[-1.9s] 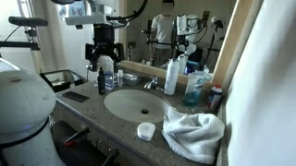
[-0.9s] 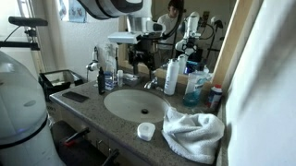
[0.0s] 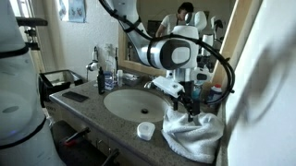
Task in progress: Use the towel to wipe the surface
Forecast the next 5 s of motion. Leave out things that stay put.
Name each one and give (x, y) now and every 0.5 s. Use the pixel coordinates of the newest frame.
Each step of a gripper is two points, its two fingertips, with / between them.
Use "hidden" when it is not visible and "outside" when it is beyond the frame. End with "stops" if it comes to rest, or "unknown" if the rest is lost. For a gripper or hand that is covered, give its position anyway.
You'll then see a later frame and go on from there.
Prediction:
white towel: (193, 135) (192, 136) (191, 137) (190, 136) (186, 127) (156, 114) (130, 117) (119, 122) (118, 124) (125, 131) (135, 137)
small white plastic case: (146, 131) (146, 131) (146, 131) (146, 131) (146, 131) (145, 131) (131, 133) (119, 136) (112, 139) (100, 154) (89, 162)
gripper: (190, 120)/(176, 110) (193, 138)/(183, 128) (191, 137)/(187, 134) (189, 135)/(187, 133) (176, 108)/(175, 107) (140, 85)/(140, 84) (105, 104)/(105, 103) (88, 113)/(89, 112) (91, 111)/(91, 110) (103, 118)/(103, 117) (113, 125)/(113, 124)

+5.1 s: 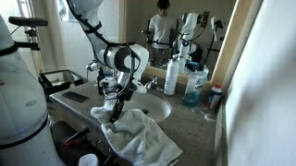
white towel: (136, 137) (113, 124) (113, 125) (125, 133) (131, 136) (117, 128) (116, 128) (132, 137) (133, 138) (121, 132) (114, 130)
gripper: (112, 124)/(113, 123) (94, 106)/(94, 105) (92, 107)/(92, 106) (106, 122)/(106, 121) (113, 125)/(113, 124) (98, 106)/(99, 105) (100, 111)/(101, 110) (123, 123)/(123, 123) (123, 128)/(123, 128) (105, 116)/(106, 115) (96, 108)/(96, 107)

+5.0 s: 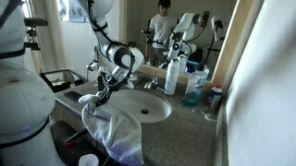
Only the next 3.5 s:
white towel: (114, 130) (118, 134) (138, 133) (159, 132) (188, 128) (199, 129) (197, 139) (197, 139)
gripper: (96, 108)/(96, 107) (110, 118)/(110, 117) (139, 112)/(138, 112) (171, 101)/(170, 101) (203, 92)/(203, 92) (207, 95)/(207, 93) (193, 103)/(196, 97) (170, 80)/(173, 73)

